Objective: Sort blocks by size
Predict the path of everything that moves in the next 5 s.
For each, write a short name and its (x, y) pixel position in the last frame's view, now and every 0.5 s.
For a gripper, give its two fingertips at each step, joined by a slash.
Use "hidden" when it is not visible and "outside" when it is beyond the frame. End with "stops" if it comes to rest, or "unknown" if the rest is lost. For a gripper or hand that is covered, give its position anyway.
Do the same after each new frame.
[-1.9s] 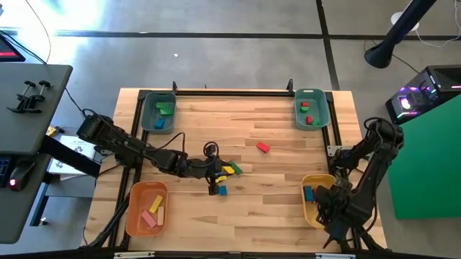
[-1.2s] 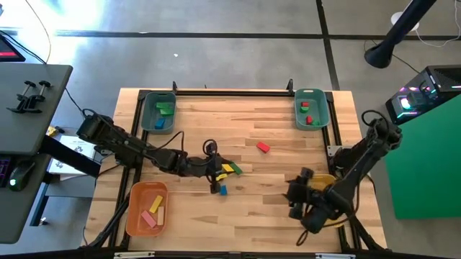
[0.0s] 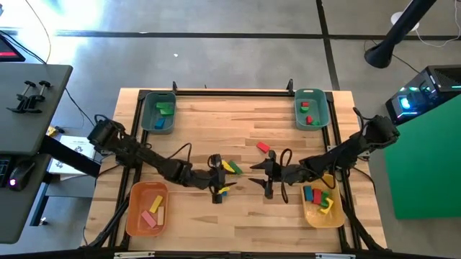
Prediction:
long yellow block: (227, 168) (227, 168) (227, 168) (227, 168) (227, 168) (227, 167) (220, 170) (192, 186) (157, 203) (148, 201) (148, 200)
robot's left gripper: (237, 175)/(237, 182) (222, 193)/(221, 200) (233, 173)/(232, 180) (227, 167)/(226, 173) (225, 158)/(222, 167) (226, 161)/(223, 170) (216, 159)/(215, 162) (192, 185)/(192, 188) (148, 206)/(149, 209) (135, 202)/(138, 206) (136, 200)/(142, 205)

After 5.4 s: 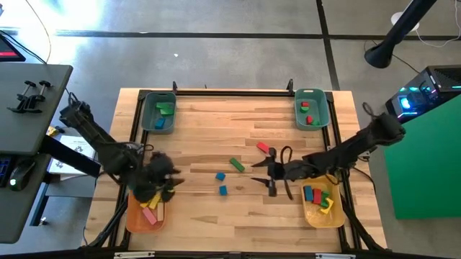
long red block: (263, 147) (263, 147) (263, 147) (262, 147) (262, 147) (258, 151) (253, 156) (252, 162) (252, 165) (254, 165) (241, 160)
robot's left gripper: (180, 173)/(183, 180) (226, 169)/(226, 178) (239, 147)/(239, 155) (238, 130)/(239, 137) (242, 144)/(242, 151) (245, 152)/(244, 160) (246, 169)/(243, 176) (251, 162)/(248, 171) (255, 162)/(253, 169) (258, 167)/(258, 168) (248, 165)/(248, 166)
robot's right gripper: (250, 177)/(251, 167) (268, 177)/(268, 165) (267, 164)/(271, 155) (260, 153)/(265, 145) (262, 153)/(267, 146) (257, 153)/(260, 149) (253, 160)/(253, 155) (252, 166)/(251, 161) (253, 170)/(252, 164) (253, 171)/(251, 164) (256, 168)/(255, 161)

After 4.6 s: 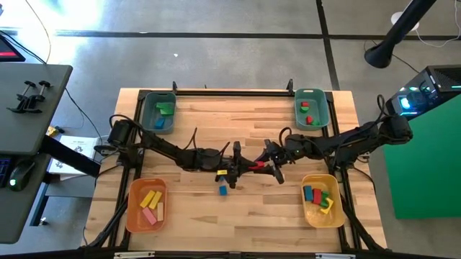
long red block: (255, 165) (238, 158) hidden hidden hidden (155, 119) stops
robot's left gripper: (258, 167)/(258, 167) (242, 159)/(242, 160) (189, 118)/(189, 118) (163, 110)/(164, 110) (158, 108)/(160, 109) (155, 103)/(161, 108) (183, 103)/(189, 109) (221, 145)/(222, 154) (225, 177)/(223, 185) (225, 167)/(223, 175) (226, 170)/(223, 180)
robot's right gripper: (253, 171)/(252, 164) (256, 166)/(256, 158) (256, 164)/(257, 156) (256, 164)/(256, 156) (256, 165)/(257, 158) (257, 169)/(257, 161) (251, 160)/(252, 152) (244, 176)/(244, 167) (257, 170)/(257, 160) (264, 171)/(265, 161) (264, 170)/(265, 160)

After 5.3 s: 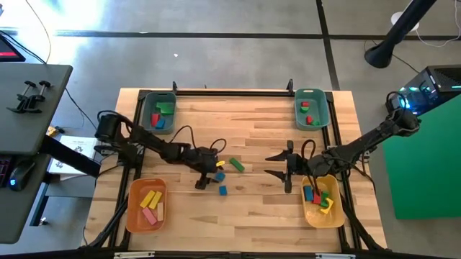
small blue cube: (220, 176) (220, 176) (236, 178) (239, 176) (246, 175) (256, 176) hidden hidden hidden hidden hidden
robot's left gripper: (224, 170)/(220, 181) (225, 174)/(222, 182) (240, 177)/(238, 182) (250, 176)/(248, 180) (250, 176)/(247, 183) (251, 164)/(249, 175) stops
robot's right gripper: (264, 170)/(265, 160) (264, 171)/(264, 161) (256, 186)/(254, 177) (241, 180)/(239, 172) (240, 178)/(239, 174) (259, 171)/(259, 167) (296, 118)/(299, 115) (309, 111)/(312, 108) (309, 114)/(313, 110) (313, 107)/(318, 102) (283, 112)/(287, 106)

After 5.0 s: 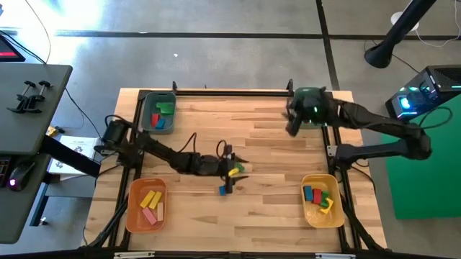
robot's right gripper: (283, 112)/(287, 106) (278, 136)/(281, 128) (303, 111)/(308, 106) (309, 110)/(314, 105) (308, 112)/(314, 105) (308, 114)/(314, 108) (307, 116)/(313, 110) (302, 119)/(307, 114) (307, 116)/(312, 111) (312, 120)/(315, 114) (309, 120)/(315, 112)

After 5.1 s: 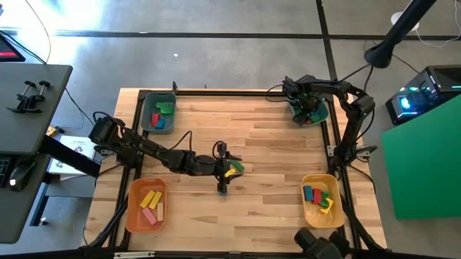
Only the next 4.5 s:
robot's left gripper: (243, 161)/(243, 174) (243, 161)/(243, 174) (244, 162)/(244, 175) (244, 162)/(244, 175) (244, 162)/(244, 175) (244, 161)/(244, 175) (244, 162)/(244, 175) (245, 162)/(245, 175) (247, 157)/(247, 171) (249, 153)/(249, 166)
robot's right gripper: (309, 120)/(315, 112) (301, 115)/(308, 108) (298, 116)/(305, 109) (299, 112)/(302, 110) (303, 106)/(305, 103) (308, 126)/(310, 123) (306, 166)/(307, 162) (296, 164)/(296, 160) (287, 131)/(289, 128) (296, 110)/(299, 108)

